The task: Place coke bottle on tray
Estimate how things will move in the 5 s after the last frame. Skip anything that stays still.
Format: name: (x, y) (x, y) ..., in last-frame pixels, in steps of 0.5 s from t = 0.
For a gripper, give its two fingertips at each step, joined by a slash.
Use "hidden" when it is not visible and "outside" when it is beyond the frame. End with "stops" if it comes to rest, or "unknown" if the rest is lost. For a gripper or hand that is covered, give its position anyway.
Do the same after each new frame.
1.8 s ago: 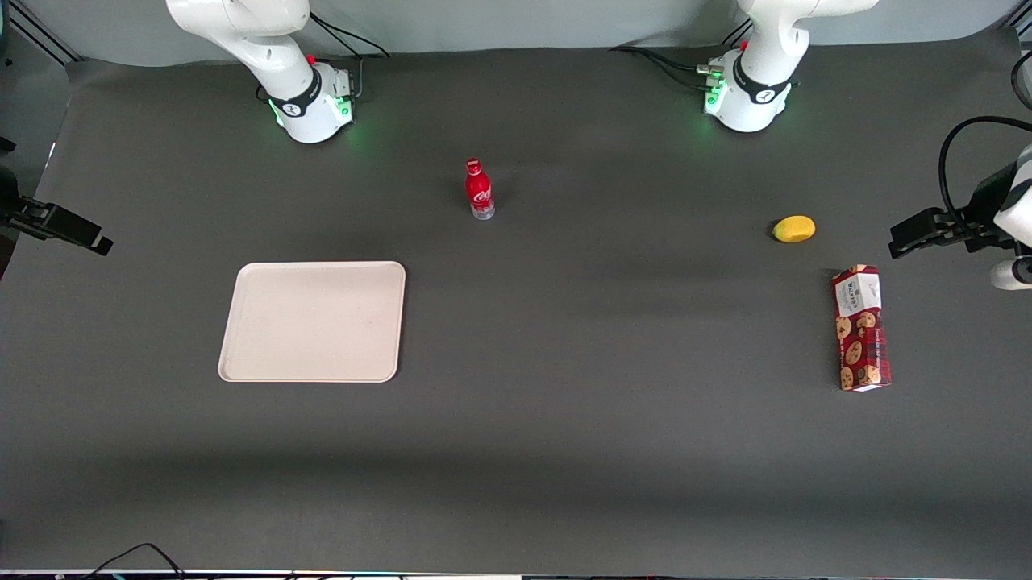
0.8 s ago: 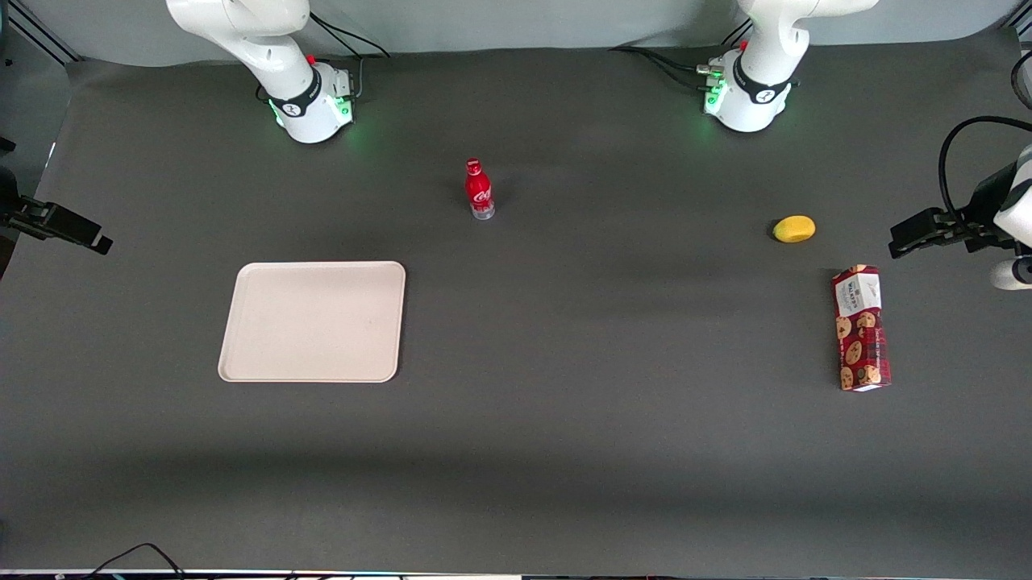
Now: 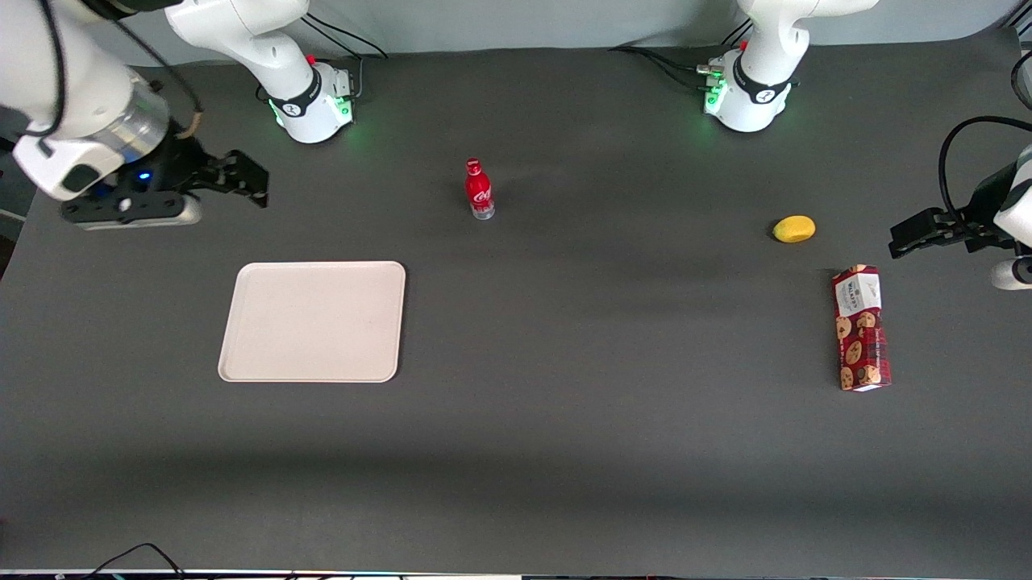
gripper: (201, 206)/(263, 202) (333, 146)/(393, 147) (433, 140)/(486, 141) (455, 147)/(502, 145) (449, 161)/(494, 155) (450, 165)/(492, 159) (455, 172)/(496, 165) (458, 176)/(499, 169) (458, 184)/(496, 178) (467, 186)/(489, 182) (467, 182)/(490, 179)

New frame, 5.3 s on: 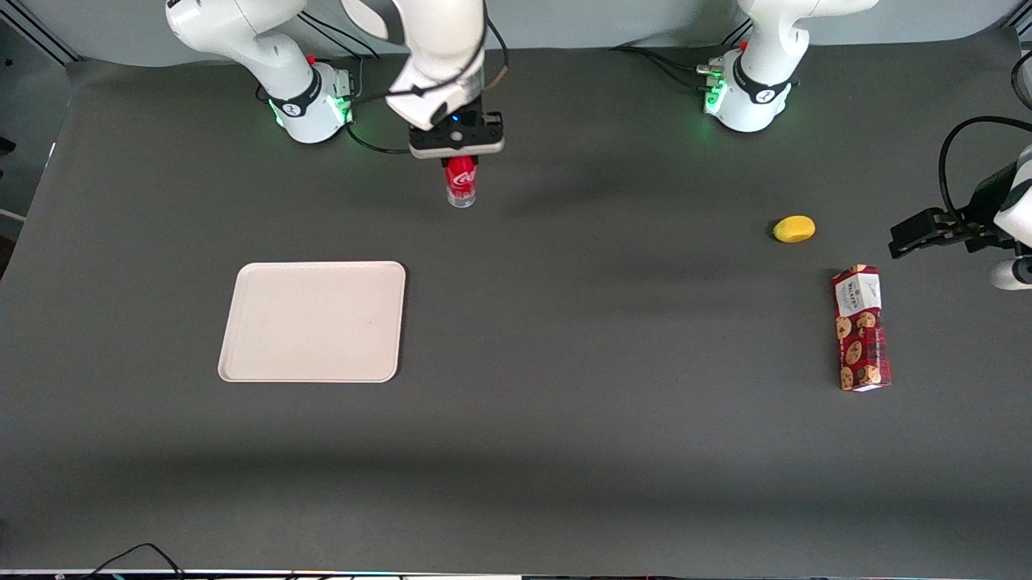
red coke bottle: (460, 171) (398, 183) (232, 259) (221, 298) (231, 311) (242, 315) stops
gripper: (445, 163)/(473, 160) (382, 164)/(414, 160) (204, 253)/(236, 247) (200, 294)/(227, 289) (205, 306)/(230, 300) (219, 310)/(241, 302) (207, 320)/(242, 307) (194, 328)/(238, 312) (171, 305)/(222, 296) (83, 231)/(149, 223) (47, 230)/(113, 227)

